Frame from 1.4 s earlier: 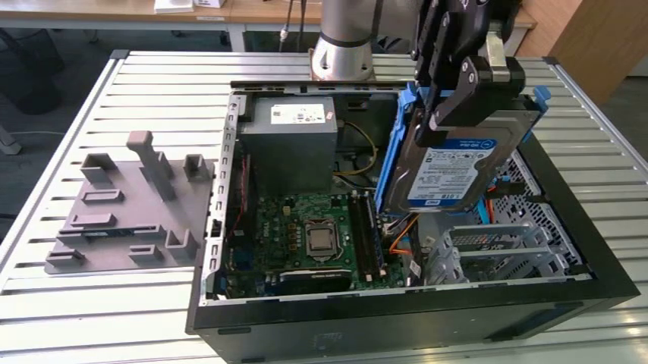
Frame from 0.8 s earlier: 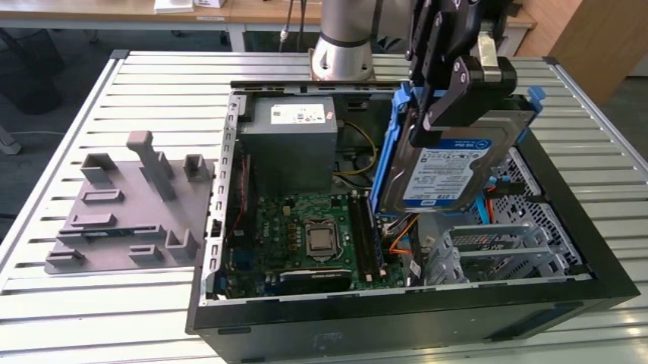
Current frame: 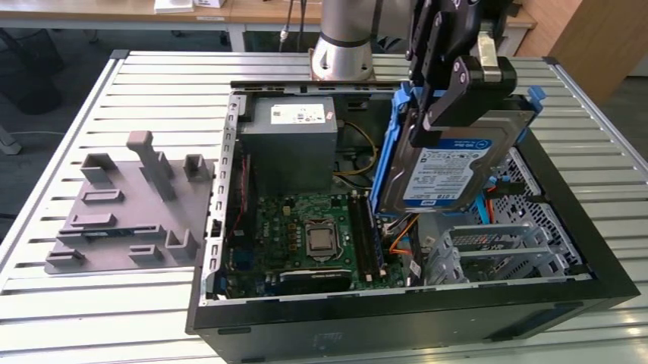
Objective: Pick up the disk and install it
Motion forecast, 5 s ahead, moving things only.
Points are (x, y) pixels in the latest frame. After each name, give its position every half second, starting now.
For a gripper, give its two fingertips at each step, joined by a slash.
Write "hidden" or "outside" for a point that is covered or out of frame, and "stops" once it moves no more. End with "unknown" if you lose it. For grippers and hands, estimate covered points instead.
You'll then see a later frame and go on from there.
hard drive in blue caddy: (453, 158) (454, 158) (455, 158) (457, 159) (459, 159) (450, 169) (443, 176) stops
gripper: (416, 121)/(423, 142) (418, 120)/(425, 142) (420, 121)/(427, 142) (420, 122)/(427, 143) (422, 122)/(429, 143) (423, 130)/(430, 152) (405, 138)/(412, 160) stops

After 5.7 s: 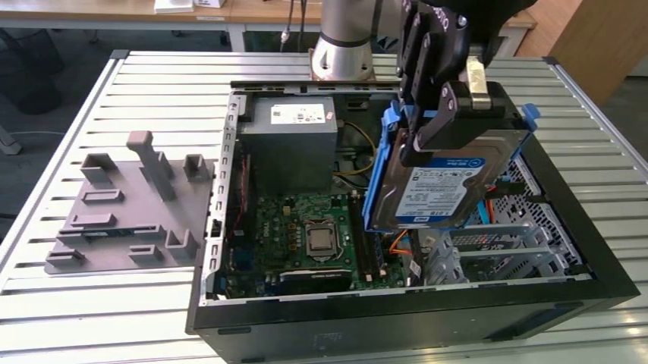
hard drive in blue caddy: (445, 176) (442, 176) (441, 176) (443, 176) (444, 176) (447, 176) (455, 175) (460, 175) (462, 175) stops
gripper: (408, 138)/(415, 160) (403, 138)/(409, 160) (404, 138)/(410, 160) (405, 138)/(412, 160) (407, 138)/(414, 160) (409, 138)/(416, 160) (422, 137)/(430, 160) (424, 137)/(432, 160) (426, 137)/(434, 160) stops

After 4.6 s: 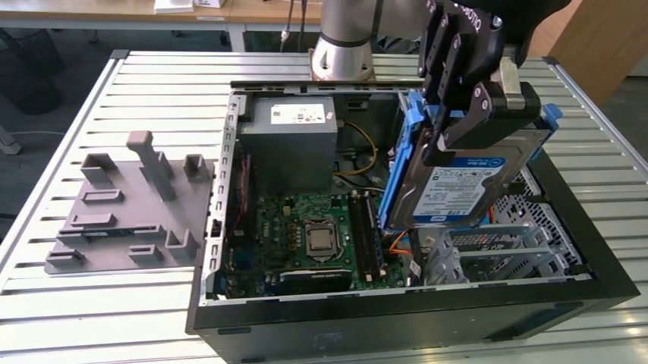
hard drive in blue caddy: (465, 175) (466, 175) (468, 175) (469, 175) (471, 175) (473, 175) (474, 175) (476, 176) (477, 177) stops
gripper: (428, 137)/(436, 160) (430, 137)/(438, 160) (432, 137)/(440, 160) (434, 137)/(442, 159) (435, 137)/(443, 159) (436, 137)/(444, 159) (439, 137)/(447, 159) (439, 137)/(448, 160) (440, 139)/(449, 162) (443, 140)/(452, 162) (447, 140)/(456, 162)

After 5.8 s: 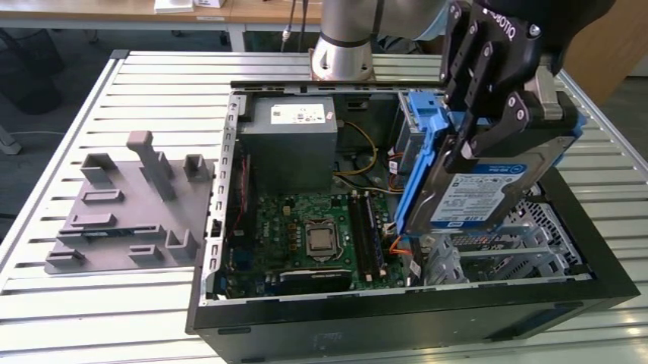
hard drive in blue caddy: (484, 181) (489, 182) (495, 182) (500, 182) (503, 183) (506, 184) (510, 185) (516, 186) (521, 186) (526, 186) (530, 187)
gripper: (449, 143)/(458, 166) (454, 144)/(464, 167) (463, 144)/(473, 167) (467, 144)/(477, 167) (467, 145)/(478, 168) (471, 147)/(482, 170) (477, 147)/(489, 171) (479, 148)/(490, 172) (492, 148)/(504, 172) (501, 148)/(514, 172) (503, 149)/(517, 172)

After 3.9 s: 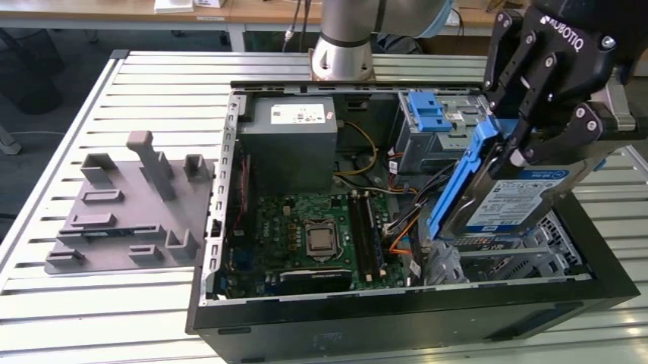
hard drive in blue caddy: (520, 186) (525, 186) (529, 187) (534, 187) (539, 188) (543, 189) (545, 189) (545, 191) (544, 192) stops
gripper: (489, 148)/(501, 172) (500, 148)/(513, 172) (504, 149)/(517, 172) (505, 151)/(519, 174) (512, 152)/(526, 175) (516, 153)/(531, 176) (519, 155)/(533, 178) (519, 156)/(533, 179) (518, 158)/(532, 181) stops

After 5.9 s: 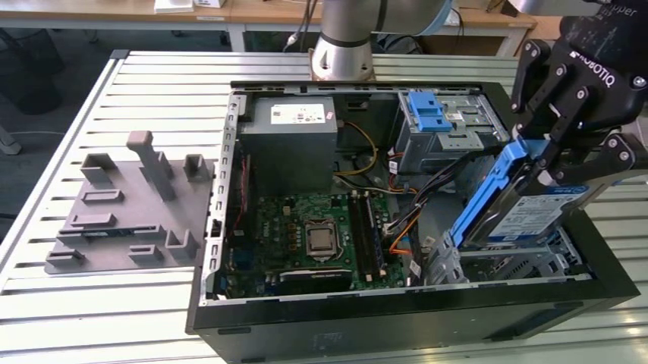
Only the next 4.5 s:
hard drive in blue caddy: (540, 198) (538, 200) (536, 202) (534, 205) (532, 207) (530, 209) (528, 212) (526, 214) (525, 217) (523, 220)
gripper: (515, 165)/(528, 188) (513, 167)/(526, 190) (511, 170)/(524, 193) (509, 174)/(522, 196) (506, 177)/(519, 200) (504, 181)/(516, 204) (502, 184)/(514, 206) (500, 187)/(511, 209) (497, 190)/(509, 213) (495, 194)/(506, 216)

